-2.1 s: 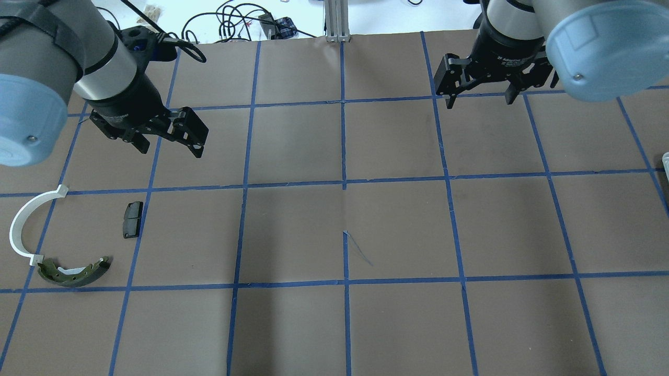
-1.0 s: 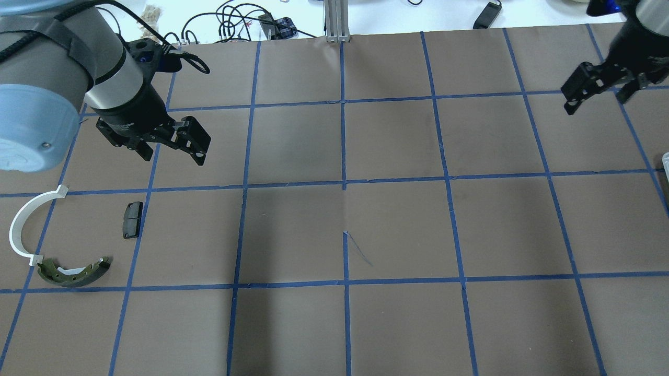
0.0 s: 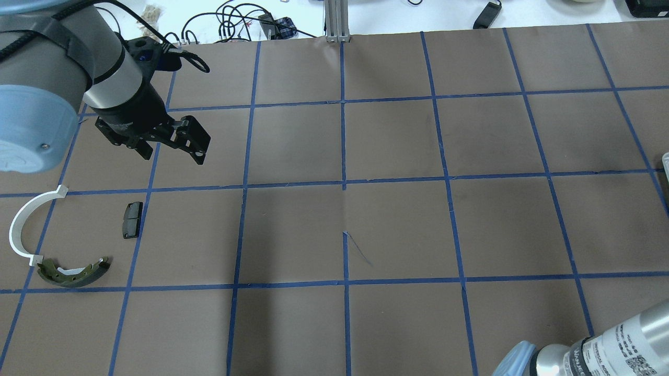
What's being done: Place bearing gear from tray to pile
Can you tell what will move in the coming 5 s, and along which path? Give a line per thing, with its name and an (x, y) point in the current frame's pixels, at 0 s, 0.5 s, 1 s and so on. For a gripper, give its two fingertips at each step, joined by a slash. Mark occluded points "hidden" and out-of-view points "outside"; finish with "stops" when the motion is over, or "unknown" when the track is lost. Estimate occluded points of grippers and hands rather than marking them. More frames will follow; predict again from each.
small black bearing gear: hidden hidden hidden hidden hidden hidden hidden (504, 145) (382, 196) (325, 228) (332, 232)
robot's left gripper: (153, 155)/(201, 160) (153, 153)/(201, 157) (151, 151)/(200, 155) (151, 149)/(199, 153) (152, 151)/(200, 155) (154, 152)/(202, 156) (152, 150)/(201, 155) (153, 150)/(202, 155) (152, 155)/(200, 160) (148, 166)/(197, 171) (152, 173)/(200, 176)
robot's right gripper: outside outside outside outside outside outside (627, 136)/(635, 130) (509, 142)/(518, 138) (394, 199)/(405, 198) (332, 231)/(343, 231) (335, 210)/(370, 213)

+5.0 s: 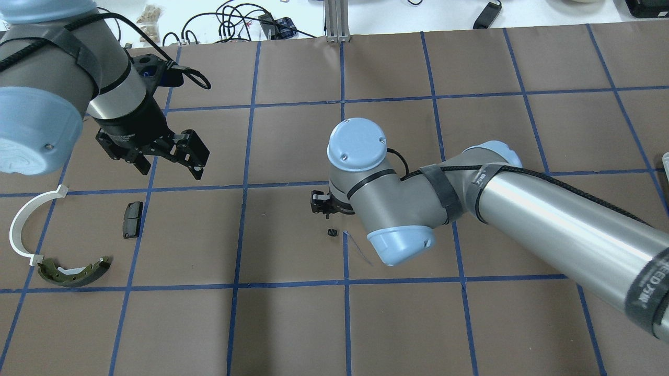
small black bearing gear: (332, 232) (326, 231) (324, 231) (325, 231) (326, 231) (326, 231) (326, 231) (326, 231) (286, 210) (217, 178) (149, 181)
robot's left gripper: (151, 171)/(199, 175) (178, 189)/(225, 190) (234, 199)/(277, 201) (270, 203)/(309, 207) (293, 212)/(330, 218) (304, 225)/(340, 232) (311, 229)/(339, 235) (320, 232)/(330, 234) (306, 211)/(315, 213) (225, 170)/(234, 172) (139, 183)/(148, 186)
robot's right gripper: (332, 214)/(364, 216) (430, 173)/(471, 166) (562, 170)/(593, 149) outside outside outside outside outside outside outside outside

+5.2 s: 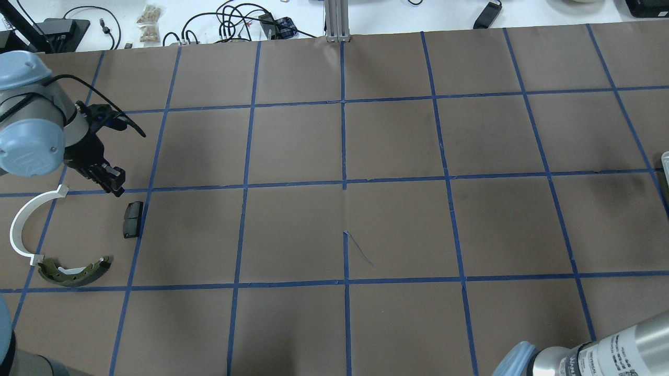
small black bearing gear: (117, 192) (90, 206) (98, 219) (98, 219) (98, 219) (98, 219) (98, 219) (98, 219) hidden hidden hidden
small black bearing gear: hidden (612, 162) (493, 149) (407, 172) (368, 201) (330, 228) stops
robot's left gripper: (113, 190)/(121, 194) (83, 204)/(91, 208) (77, 213)/(92, 220) (63, 205)/(92, 220) (83, 197)/(115, 208) (120, 182)/(155, 187) (187, 177)/(226, 181) (254, 190)/(294, 191) (297, 213)/(335, 216) (308, 222)/(344, 227) (317, 227)/(337, 229)
robot's right gripper: outside (613, 160)/(617, 152) (496, 150)/(503, 143) (379, 184)/(389, 181) (331, 219)/(342, 218) (326, 205)/(363, 201) (398, 149)/(438, 139) (444, 99)/(496, 88) (451, 122)/(506, 112) (453, 118)/(510, 109) (450, 106)/(508, 100)

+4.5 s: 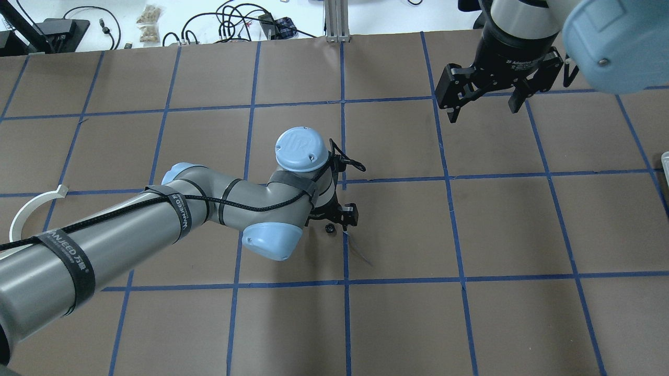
small black bearing gear: (330, 228) (330, 228) (276, 209) (216, 188) (159, 184) (108, 203) (84, 216) (85, 216) (86, 218) (89, 221) (90, 222)
robot's left gripper: (308, 223)/(344, 227) (319, 227)/(336, 229) (315, 213)/(325, 214) (243, 179)/(253, 180) (140, 180)/(149, 181) (82, 203)/(90, 205) (78, 215)/(87, 216) (79, 215)/(87, 216) (80, 216)/(88, 218) (63, 211)/(91, 218) (63, 200)/(95, 208)

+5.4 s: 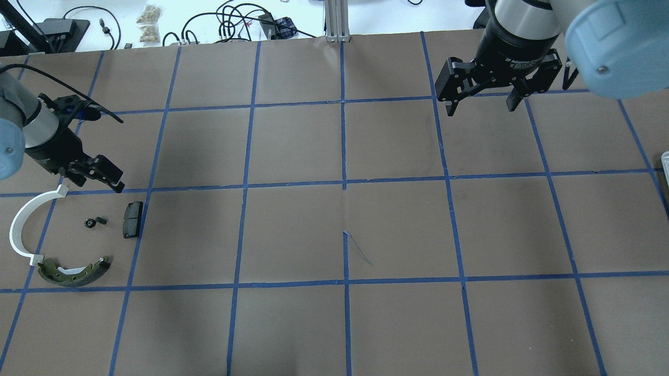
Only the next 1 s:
robot's left gripper: (85, 184)/(120, 190) (135, 162)/(177, 165) (161, 169)/(209, 172)

